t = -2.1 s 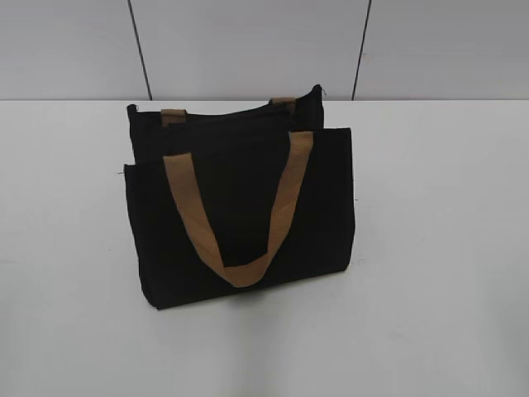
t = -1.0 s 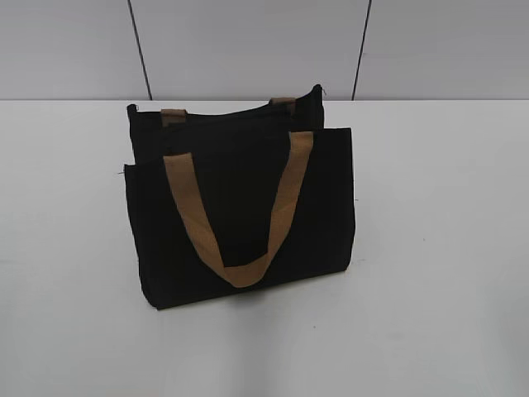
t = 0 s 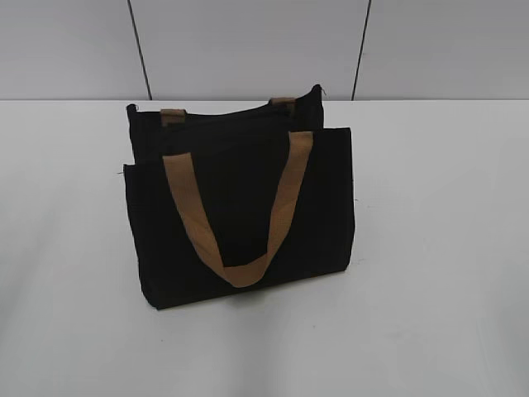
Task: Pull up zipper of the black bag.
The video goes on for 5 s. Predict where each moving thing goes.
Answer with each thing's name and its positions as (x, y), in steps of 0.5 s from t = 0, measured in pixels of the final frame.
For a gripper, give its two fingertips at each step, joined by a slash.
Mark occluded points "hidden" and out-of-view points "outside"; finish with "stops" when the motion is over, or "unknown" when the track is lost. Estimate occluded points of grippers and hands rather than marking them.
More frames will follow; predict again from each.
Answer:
metal zipper pull with ring: hidden hidden hidden hidden hidden hidden hidden (112, 135) (105, 116) (122, 139) (132, 120)
robot's left gripper: outside outside/(26, 138) (86, 216)/(119, 234) (126, 230)/(152, 252) (140, 218)/(163, 240) (152, 211)/(164, 222) (155, 213)/(156, 213) (119, 149)/(121, 150) (101, 103)/(102, 104) (95, 95)/(96, 96) (83, 54)/(84, 55)

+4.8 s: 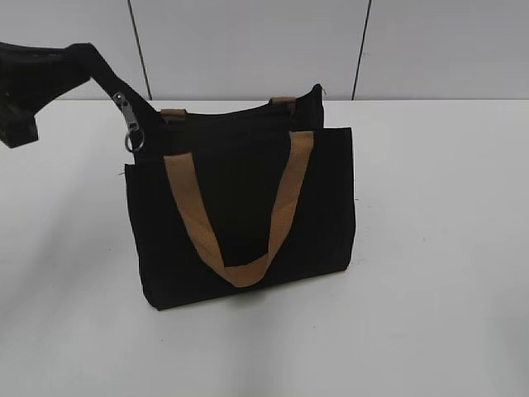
metal zipper pull with ring: (130, 123) (135, 115) (134, 115) (134, 116) (134, 116) (134, 117) (133, 116) (133, 116) (132, 115) (137, 116) (146, 117)
robot's right gripper: outside outside outside outside (459, 104)/(490, 85) (240, 125)/(272, 97) (129, 163)/(160, 134) (112, 167)/(143, 140) (116, 150)/(139, 132) (133, 133)/(139, 129) (142, 130)/(142, 130)

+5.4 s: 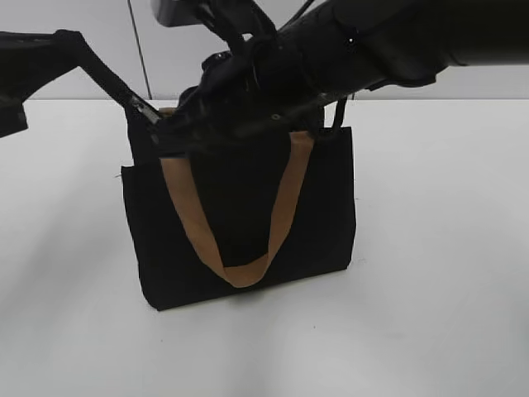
metal zipper pull with ring: (153, 117) (211, 116) (275, 114) (308, 114) (311, 117) (298, 121) stops
robot's left gripper: (72, 49)/(73, 50) (64, 46)/(65, 47) (63, 48)/(64, 49) (61, 50)/(62, 51) (59, 51)/(62, 53) (26, 61)/(62, 76) outside outside/(2, 233) outside/(3, 192) outside outside
robot's right gripper: (168, 137)/(168, 137) (228, 119)/(228, 119) (295, 121)/(295, 121) (334, 120)/(334, 120) (317, 111)/(332, 109) (338, 134)/(372, 117) (380, 133)/(419, 116) (441, 127)/(491, 111) outside outside outside

